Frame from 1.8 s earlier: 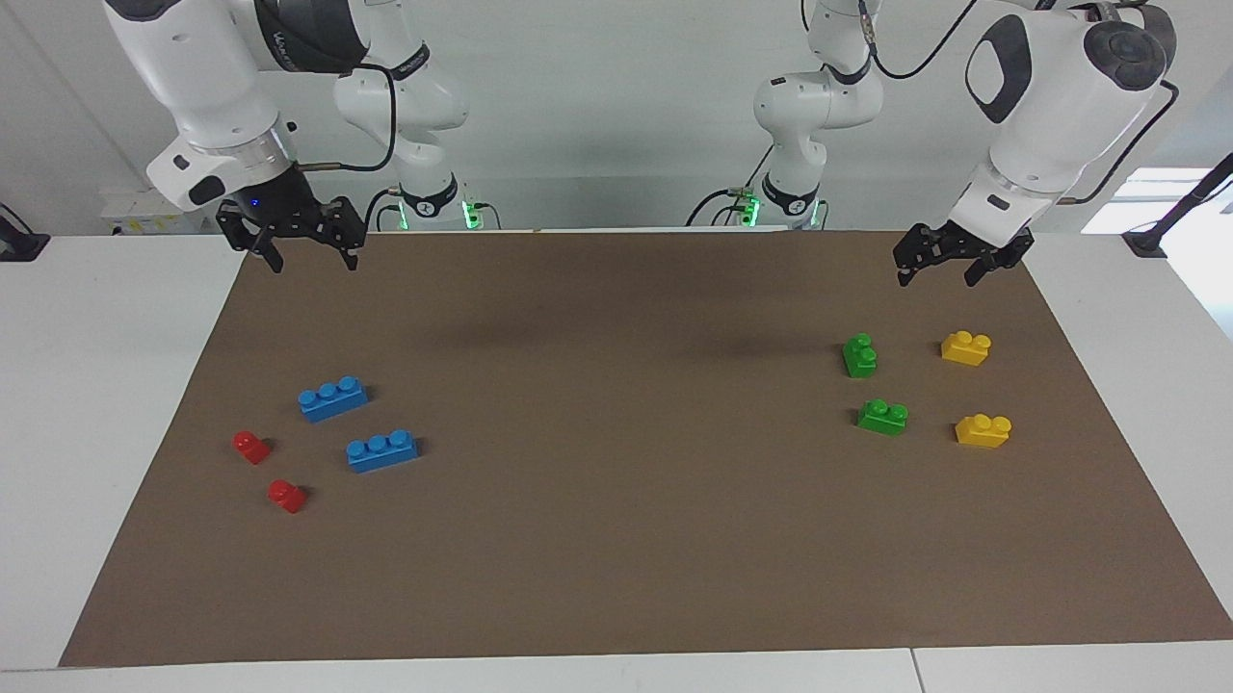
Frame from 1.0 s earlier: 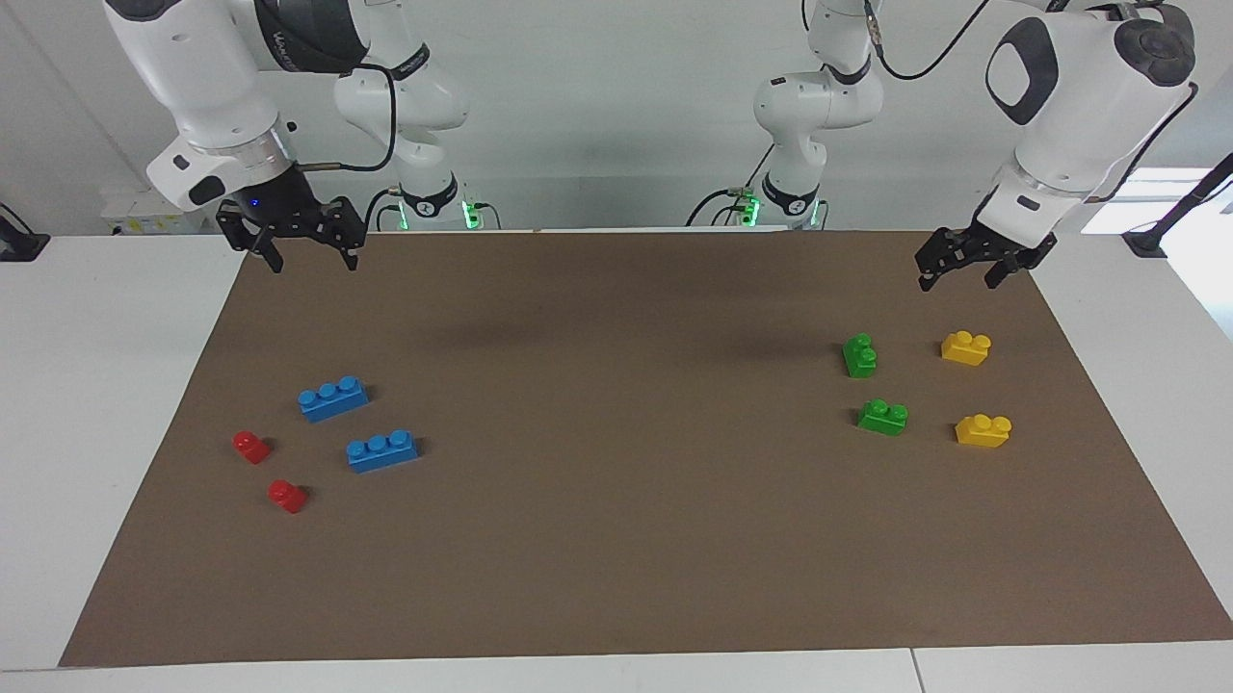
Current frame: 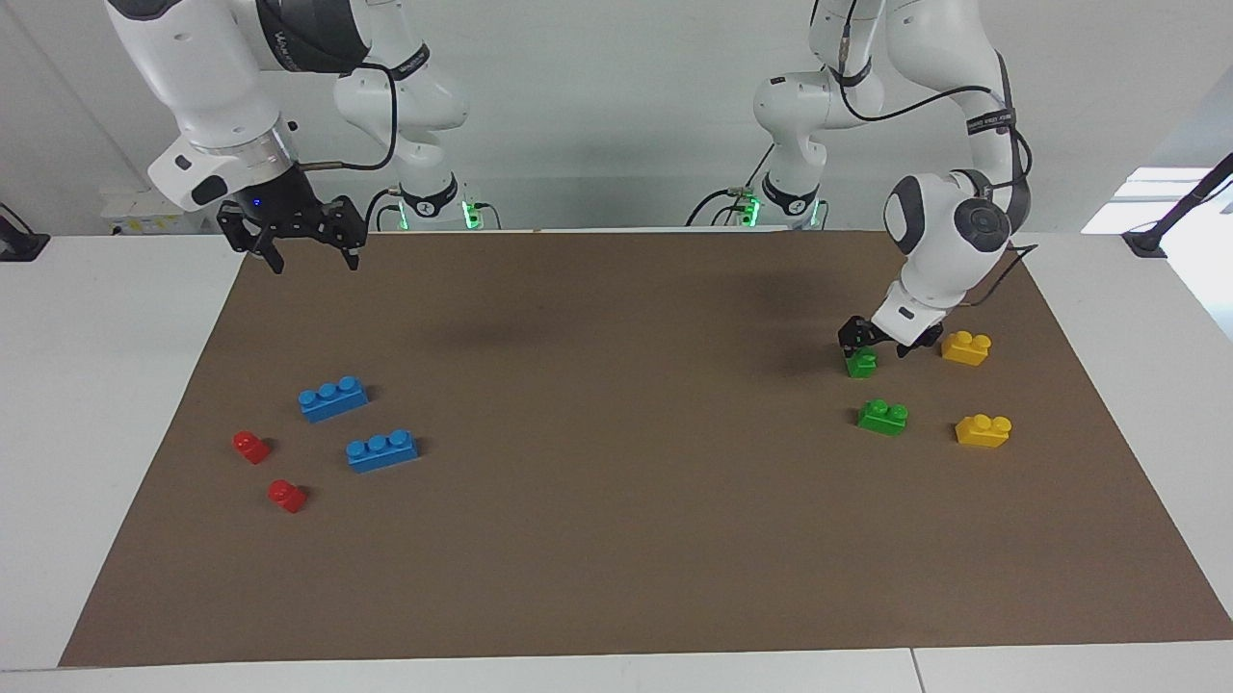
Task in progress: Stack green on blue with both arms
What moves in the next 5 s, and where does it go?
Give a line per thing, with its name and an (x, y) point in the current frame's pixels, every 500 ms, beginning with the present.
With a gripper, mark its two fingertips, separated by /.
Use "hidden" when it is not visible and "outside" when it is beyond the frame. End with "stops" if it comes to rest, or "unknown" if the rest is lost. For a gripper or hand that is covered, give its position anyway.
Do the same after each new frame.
green brick: (861, 356) (862, 356) (863, 356) (867, 337) (872, 318) (854, 312) (810, 312) (767, 311) (754, 310) stops
long blue brick: (381, 450) (381, 450) (381, 450) (381, 450) (381, 450) (381, 450) (381, 450) (381, 451) (387, 452) (430, 445) (540, 409)
robot's left gripper: (850, 355)/(898, 354) (842, 356)/(885, 355) (849, 357)/(866, 354) (851, 342)/(863, 331) (864, 326)/(871, 311) (849, 325)/(850, 308) (812, 329)/(808, 311) (760, 324)/(756, 307) stops
robot's right gripper: (282, 269)/(352, 266) (252, 346)/(313, 350) (327, 393)/(342, 436) (354, 405)/(362, 453) (349, 418)/(351, 468) (352, 432)/(351, 481) (359, 436)/(358, 485) (363, 451)/(363, 476) (361, 457)/(364, 473) (407, 448)/(408, 466) (521, 408)/(525, 425)

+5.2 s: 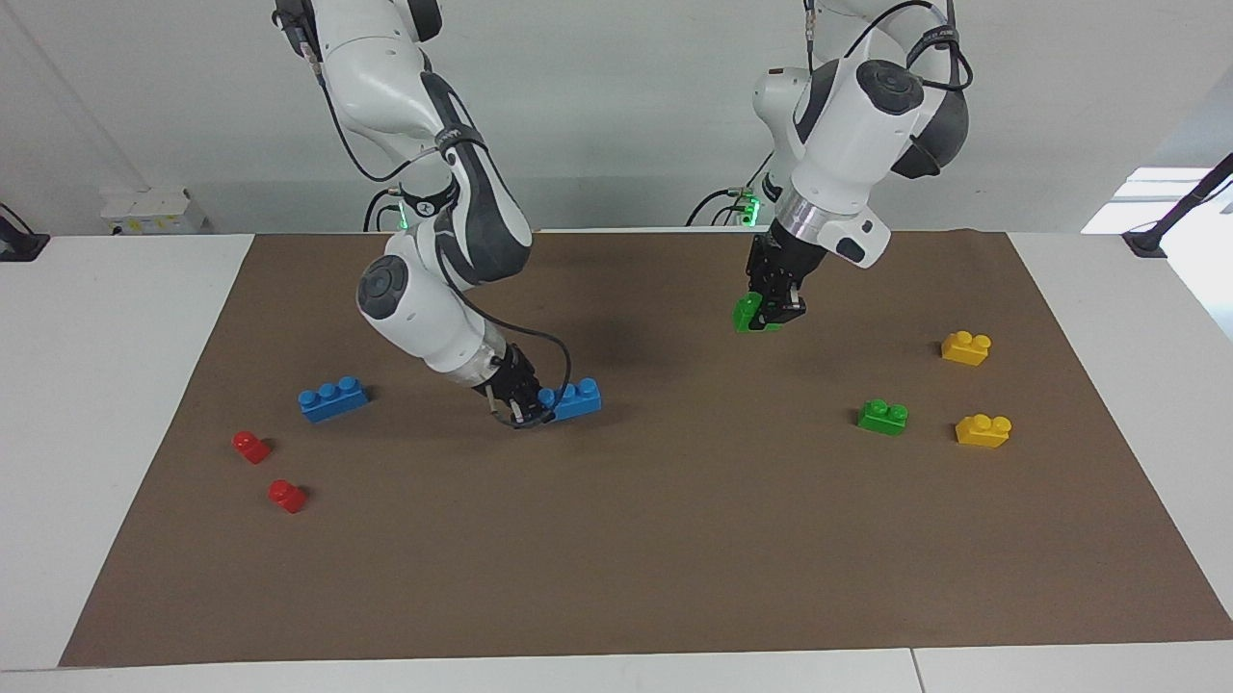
green brick: (755, 314) (741, 325) (680, 347) (651, 371) (622, 389) stops
long blue brick: (568, 400) (602, 400) (614, 397) (608, 406) stops
robot's left gripper: (757, 327)/(750, 310) (747, 339)/(739, 322) (683, 360)/(675, 344) (651, 383)/(644, 367) (619, 404)/(614, 388) (620, 409)/(615, 394) (610, 401)/(609, 385) (610, 404)/(609, 389) (610, 404)/(608, 389) (626, 415)/(622, 389) (652, 415)/(643, 370)
robot's right gripper: (544, 402)/(548, 419) (580, 399)/(582, 416) (593, 395)/(594, 412) (587, 404)/(587, 420) (588, 403)/(588, 420) (587, 403)/(587, 419) (586, 404)/(586, 420) (586, 402)/(587, 417) (585, 401)/(585, 419) (577, 390)/(576, 432) (518, 394)/(517, 439)

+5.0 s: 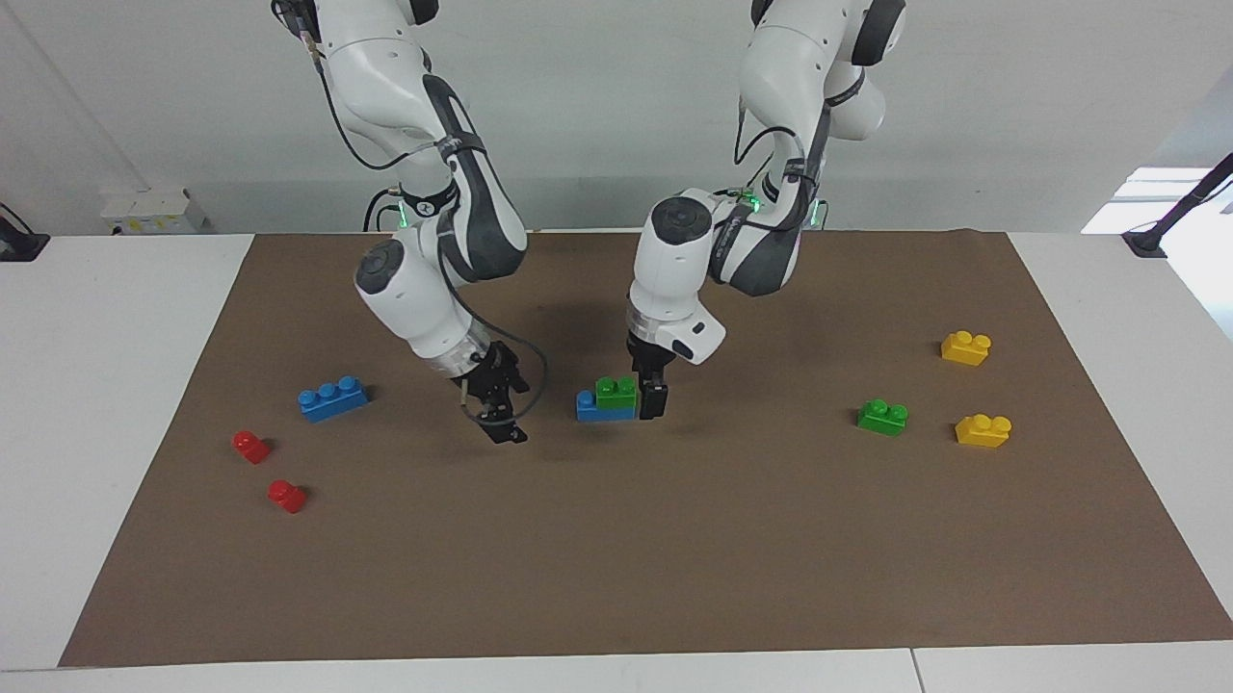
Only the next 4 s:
robot's left gripper: (649, 416)/(640, 372) (733, 354)/(729, 307) (868, 312)/(879, 269) (896, 308)/(923, 273) (887, 297)/(938, 280) (888, 306)/(942, 294) (886, 298)/(942, 287) (888, 290)/(944, 279) (895, 284)/(955, 278)
robot's right gripper: (522, 394)/(521, 439) (400, 392)/(423, 423) (267, 359)/(319, 369) (261, 259)/(327, 258) (258, 258)/(325, 259) (250, 260)/(318, 262) stops

